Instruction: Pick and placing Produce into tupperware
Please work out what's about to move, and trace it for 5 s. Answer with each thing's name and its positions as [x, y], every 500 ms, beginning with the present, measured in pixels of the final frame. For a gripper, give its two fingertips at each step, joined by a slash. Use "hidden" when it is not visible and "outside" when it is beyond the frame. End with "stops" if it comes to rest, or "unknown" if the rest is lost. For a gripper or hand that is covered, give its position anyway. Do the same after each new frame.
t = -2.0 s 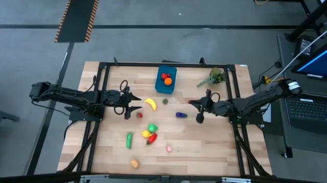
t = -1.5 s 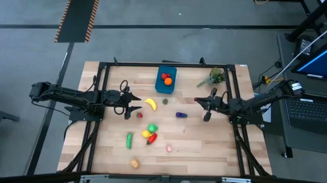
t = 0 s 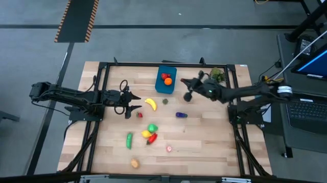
dark red strawberry: [183, 80] [172, 77] [167, 74] stops
robot's left gripper: [141, 99]/[142, 106] [141, 99]/[142, 106] [141, 99]/[142, 106] [141, 99]/[142, 106] [141, 99]/[142, 106] [141, 99]/[142, 106] [141, 99]/[142, 106] [141, 99]/[142, 106] [142, 98]/[143, 105] [140, 101]/[141, 108] [139, 107]/[138, 114]
robot's right gripper: [182, 80]/[182, 80] [170, 75]/[170, 75] [168, 73]/[169, 73] [169, 72]/[169, 72] [169, 73]/[169, 72] [169, 73]/[169, 72] [168, 75]/[169, 71] [166, 71]/[167, 67] [172, 79]/[173, 74] [182, 89]/[182, 84] [186, 98]/[186, 94]

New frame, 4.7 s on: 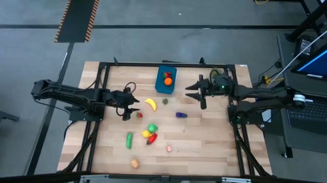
robot's left gripper: [140, 103]/[140, 110] [140, 109]/[138, 116] [141, 112]/[139, 119] [140, 113]/[138, 119] [142, 112]/[140, 118] [141, 111]/[139, 118] [142, 113]/[140, 120] [140, 113]/[138, 119] stops
robot's right gripper: [186, 95]/[185, 89] [186, 98]/[186, 94] [187, 101]/[186, 96] [187, 104]/[187, 99] [187, 107]/[186, 102] stops

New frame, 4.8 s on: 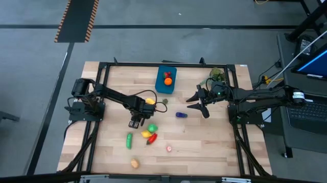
red strawberry: hidden hidden [136, 92] [137, 95] [139, 97] [139, 98] [139, 98] [139, 94] [145, 84] [154, 77] hidden
robot's left gripper: [139, 114]/[138, 118] [139, 108]/[138, 111] [138, 94]/[138, 98] [140, 93]/[140, 98] [142, 97]/[142, 101] [142, 97]/[142, 101] [142, 101]/[141, 105] [142, 93]/[142, 97] [147, 82]/[148, 86] [159, 74]/[160, 78] [165, 74]/[165, 78]

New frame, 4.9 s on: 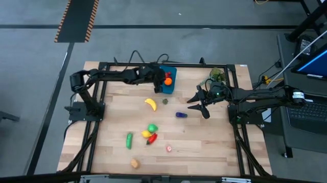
robot's left gripper: [165, 75]/[166, 78] [165, 74]/[166, 77] [165, 75]/[166, 78] [163, 75]/[164, 78] [162, 78]/[163, 81] [161, 77]/[163, 82] [161, 74]/[162, 79] [162, 78]/[163, 84] [149, 90]/[150, 97] [142, 98]/[142, 104] [140, 100]/[140, 106]

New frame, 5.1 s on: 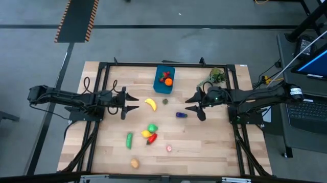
purple eggplant: [181, 115] [181, 115] [181, 115] hidden hidden hidden [183, 108] [188, 103] [192, 99] [194, 100] [194, 96]
robot's right gripper: [185, 108]/[185, 103] [182, 118]/[182, 110] [181, 120]/[181, 113] [181, 122]/[181, 115] [180, 121]/[180, 114] [180, 119]/[180, 116] [181, 117]/[181, 113] [187, 105]/[188, 101] [189, 102]/[189, 97] [191, 103]/[192, 98] [192, 101]/[193, 97]

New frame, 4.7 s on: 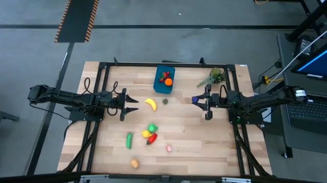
purple eggplant: [195, 100] [194, 94] [190, 89] [177, 85] [165, 82] [164, 82] [164, 82] [162, 83] [162, 84] hidden hidden
robot's right gripper: [192, 103]/[192, 98] [193, 95]/[194, 91] [188, 91]/[189, 87] [173, 86]/[175, 83] [164, 84]/[164, 80] [162, 87]/[162, 83] [164, 86]/[164, 82] [162, 87]/[162, 84] stops

